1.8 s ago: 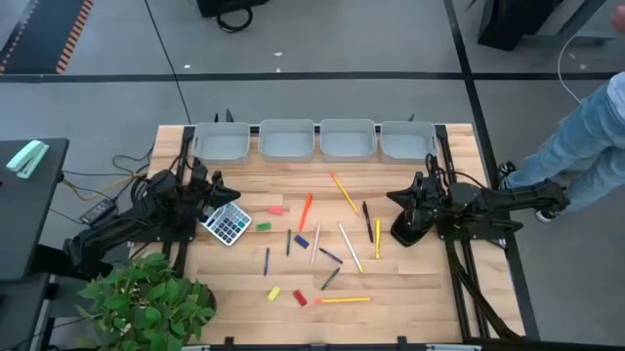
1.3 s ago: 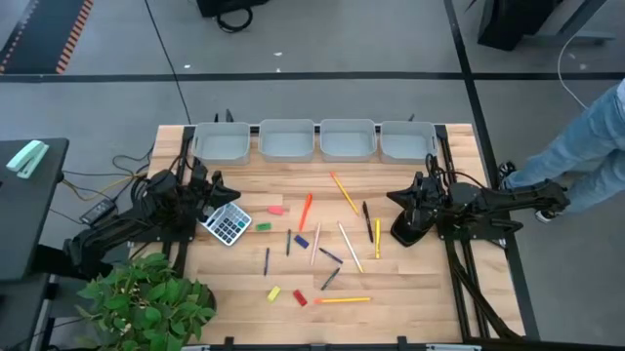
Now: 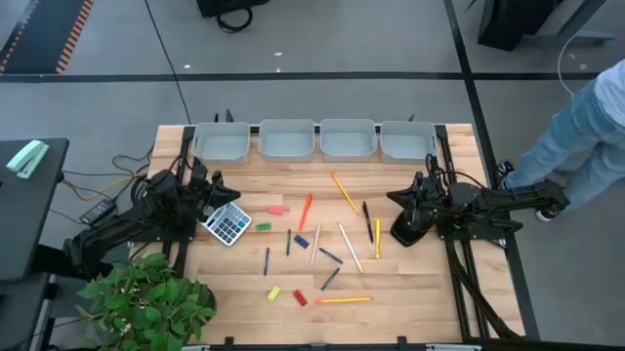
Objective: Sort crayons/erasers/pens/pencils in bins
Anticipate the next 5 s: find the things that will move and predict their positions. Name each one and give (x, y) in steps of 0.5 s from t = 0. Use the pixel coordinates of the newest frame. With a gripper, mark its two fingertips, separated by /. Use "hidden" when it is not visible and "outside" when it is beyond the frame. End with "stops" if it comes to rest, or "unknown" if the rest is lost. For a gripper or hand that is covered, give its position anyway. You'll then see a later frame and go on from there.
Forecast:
pink eraser: (275, 210) (275, 210) (275, 210) (275, 210) (275, 210) (275, 210) (275, 210) (275, 210) hidden hidden (290, 137)
robot's left gripper: (241, 194)/(241, 195) (239, 184)/(238, 185) (235, 175)/(235, 176) (246, 181)/(246, 182) (276, 185)/(276, 191) (281, 201)/(281, 213) (274, 203)/(273, 214) (276, 204)/(275, 211) (282, 196)/(281, 200) (292, 148)/(292, 153) (286, 135)/(287, 140)
robot's right gripper: (386, 193)/(386, 193) (386, 193)/(386, 193) (386, 193)/(386, 193) (387, 192)/(387, 192) (392, 174)/(393, 174) (386, 184)/(390, 178) (387, 182)/(391, 176) (390, 177)/(395, 172) (393, 172)/(398, 167) stops

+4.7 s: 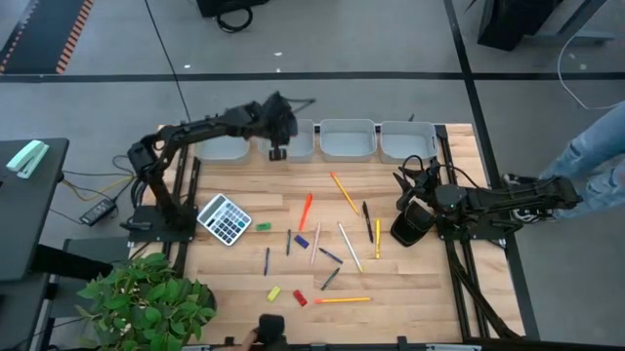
robot's left gripper: (289, 134)/(289, 138) (286, 133)/(287, 140) (284, 136)/(286, 149) (279, 174)/(280, 185) (268, 211)/(268, 222) (262, 223)/(264, 234) (262, 224)/(265, 234) (263, 225)/(265, 234) (264, 225)/(265, 231) (274, 214)/(274, 219) (291, 153)/(292, 158)

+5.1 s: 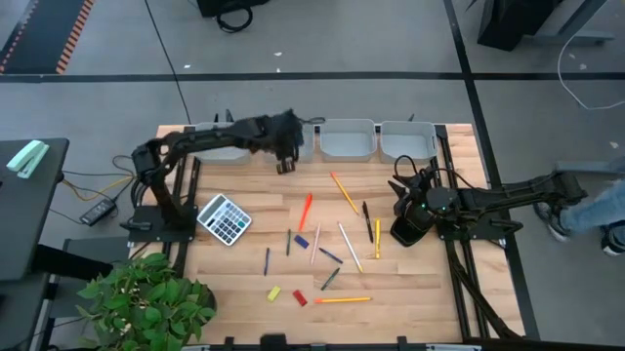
yellow pencil with pink cap: (345, 194) (345, 194) (345, 194) (345, 194) (345, 194) (345, 194) (345, 193) (345, 190) (345, 179) (347, 153) (347, 136)
robot's left gripper: (290, 145)/(291, 149) (288, 139)/(289, 144) (289, 134)/(292, 145) (300, 140)/(302, 151) (298, 149)/(301, 155) (294, 162)/(297, 167) (288, 170)/(291, 175) (284, 170)/(287, 176) (284, 170)/(287, 175) (285, 160)/(288, 166) (303, 149)/(306, 156)
robot's right gripper: (389, 180)/(393, 176) (394, 172)/(399, 168) (389, 168)/(395, 163) (365, 171)/(371, 165) (352, 184)/(358, 180) (337, 174)/(343, 170) (330, 177)/(335, 173) (332, 176)/(338, 172) (334, 178)/(335, 176) (337, 153)/(337, 151) (327, 120)/(327, 118)

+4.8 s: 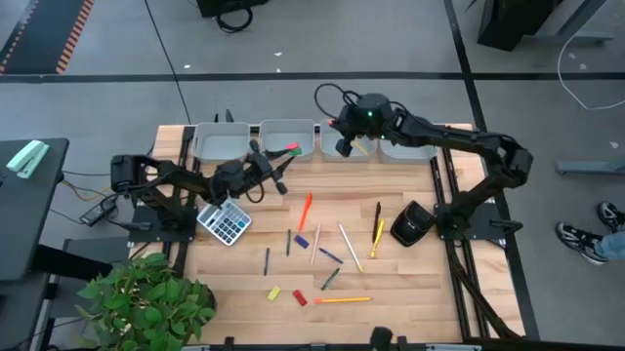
robot's left gripper: (293, 149)/(297, 155) (308, 141)/(312, 148) (306, 131)/(309, 137) (300, 116)/(305, 121) (298, 107)/(302, 112) (299, 122)/(301, 127) (304, 133)/(306, 138) stops
robot's right gripper: (330, 124)/(331, 123) (323, 117)/(323, 116) (333, 121)/(334, 119) (334, 127)/(336, 122) (337, 149)/(340, 144) (362, 196)/(367, 192) (381, 211)/(387, 208) (374, 211)/(380, 208) (367, 214)/(373, 211) stops

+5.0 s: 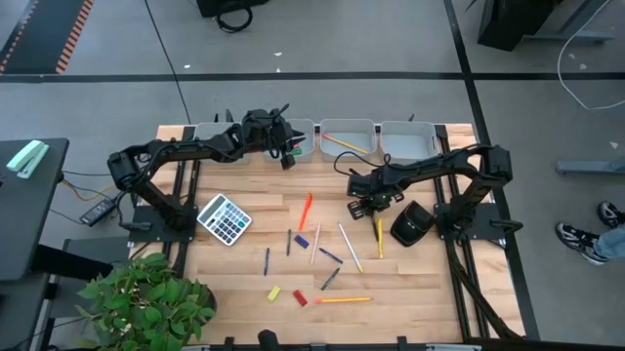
black pen: (373, 221) (372, 210) (381, 185) (401, 150) (408, 140) (403, 141) (402, 147) (400, 152) stops
robot's left gripper: (304, 134)/(305, 138) (304, 135)/(305, 138) (303, 136)/(304, 139) (303, 135)/(304, 138) (303, 136)/(304, 138) (302, 129)/(304, 132) (304, 108)/(310, 118) (305, 104)/(311, 115) stops
robot's right gripper: (370, 213)/(374, 211) (370, 212)/(373, 211) (366, 173)/(368, 171) (392, 141)/(394, 139) (398, 132)/(399, 130) (398, 133)/(402, 129) (397, 149)/(402, 145) (385, 191)/(390, 187) (381, 215)/(387, 209) (381, 222)/(390, 213) (383, 228)/(391, 219)

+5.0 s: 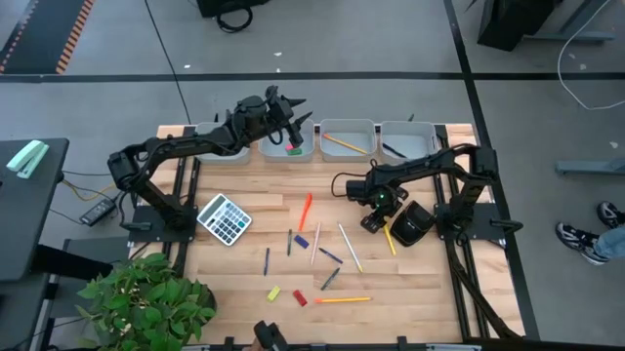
yellow pen: (389, 236) (389, 236) (384, 231) (361, 214) (386, 180) (409, 140) (413, 139) (406, 141) hidden (403, 142) hidden
robot's left gripper: (305, 100)/(312, 112) (305, 100)/(312, 112) (305, 100)/(312, 112) (305, 102)/(311, 114) (305, 104)/(311, 115) (306, 104)/(312, 115) (305, 105)/(311, 117) (304, 108)/(310, 120) (305, 109)/(309, 120) (313, 134)/(316, 144) (309, 156)/(312, 161)
robot's right gripper: (383, 228)/(391, 219) (383, 228)/(388, 222) (373, 225)/(375, 223) (352, 206)/(353, 204) (369, 175)/(371, 172) (401, 130)/(404, 127) (403, 133)/(406, 130) (401, 135)/(408, 129) (361, 157)/(367, 151) (355, 162)/(360, 155) (357, 152)/(361, 145)

